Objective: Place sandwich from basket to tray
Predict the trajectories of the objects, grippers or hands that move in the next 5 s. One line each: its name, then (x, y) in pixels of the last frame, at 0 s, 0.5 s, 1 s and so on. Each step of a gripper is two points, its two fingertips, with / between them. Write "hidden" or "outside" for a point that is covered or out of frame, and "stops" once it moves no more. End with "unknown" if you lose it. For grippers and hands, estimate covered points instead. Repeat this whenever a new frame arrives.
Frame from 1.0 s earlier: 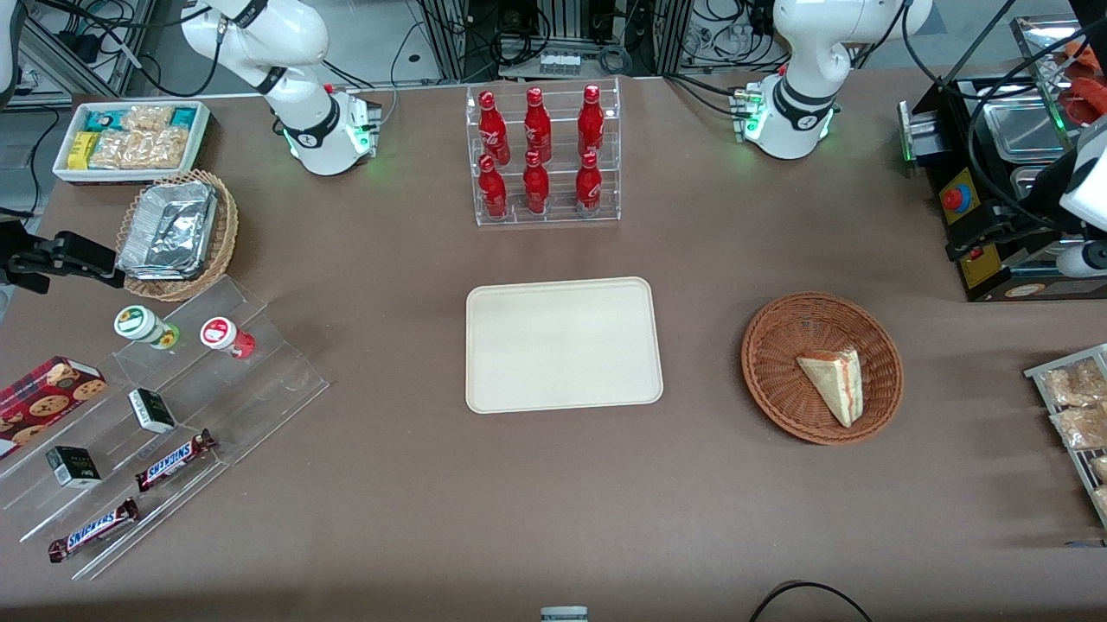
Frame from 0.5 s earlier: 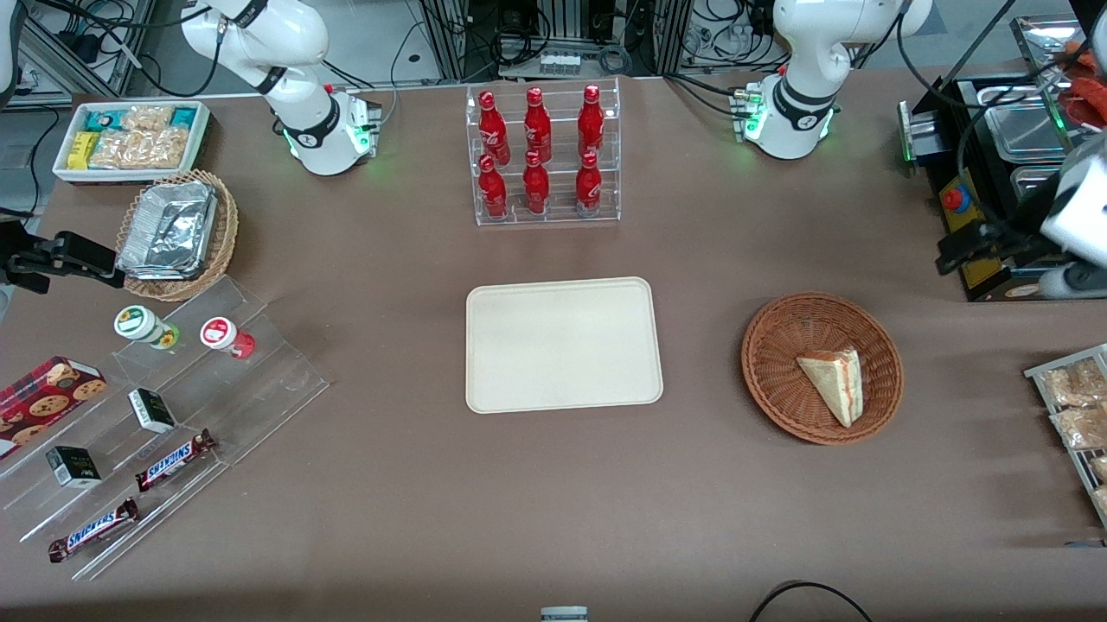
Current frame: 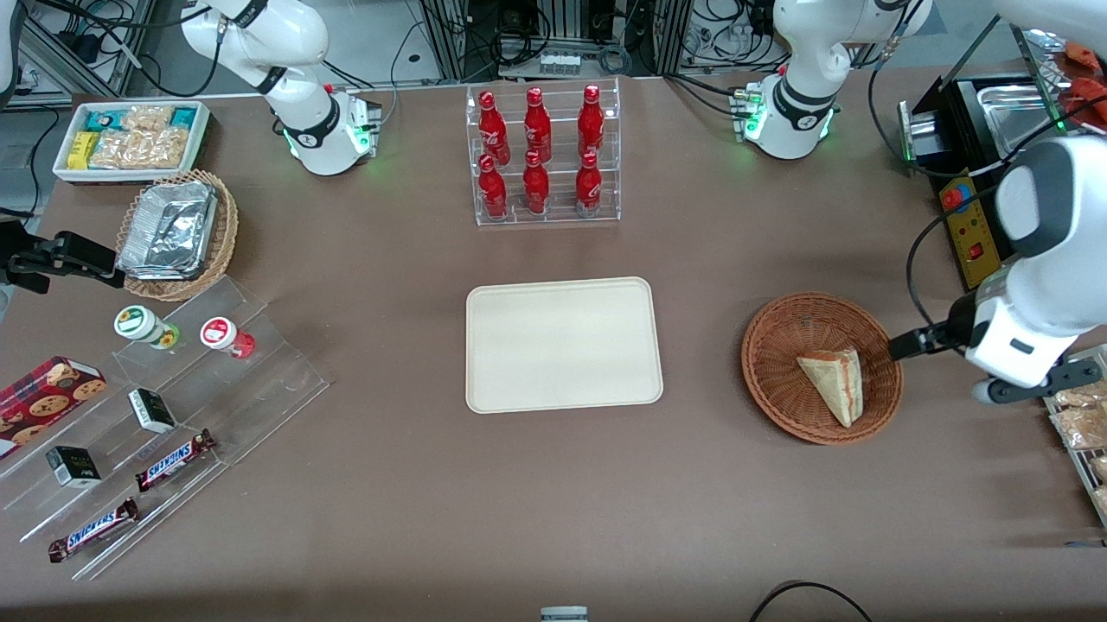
triangular sandwich: (834, 382) (834, 382) (834, 382) (834, 382) (834, 382) (833, 382) (812, 379) (735, 368) (633, 354) (580, 345) (571, 342)
gripper: (895, 354)/(953, 339) (863, 375)/(910, 354) (843, 380)/(887, 360) (831, 384)/(873, 364) (823, 381)/(863, 363) (830, 379)/(848, 370) (832, 369)/(841, 366) (738, 352)/(747, 350) (634, 332)/(643, 332) (578, 328)/(586, 328) (563, 324)/(571, 324)

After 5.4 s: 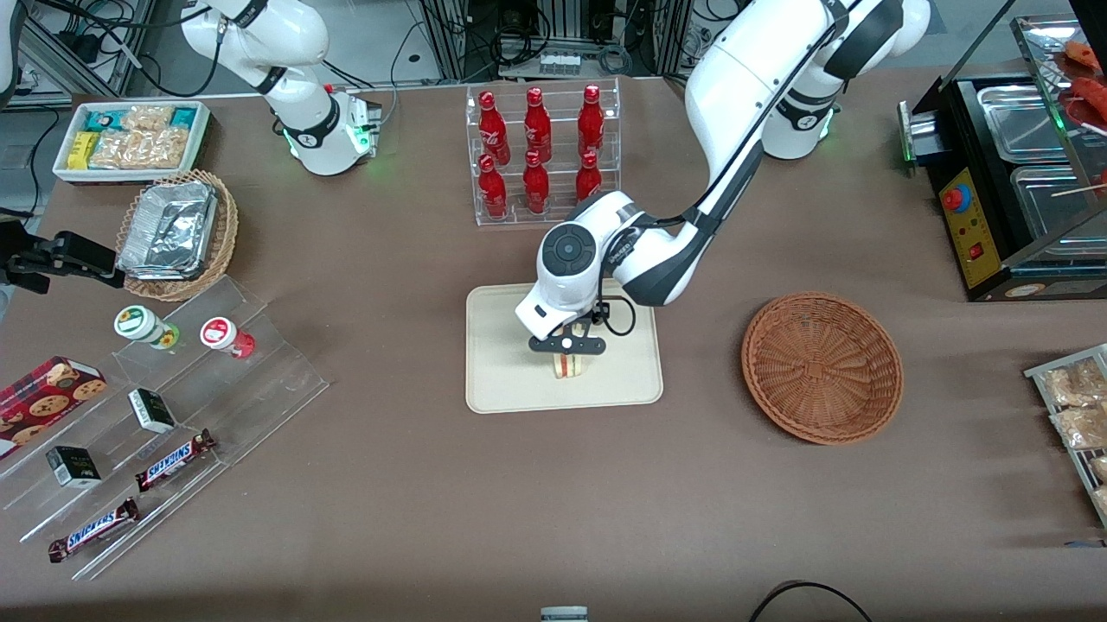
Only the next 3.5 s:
gripper: (556, 324)/(581, 325) (547, 327)/(598, 324) (649, 330)/(706, 312) (782, 324)/(844, 306) (845, 322)/(907, 305) (889, 315)/(953, 298) (912, 289)/(978, 275) (925, 267)/(995, 256)

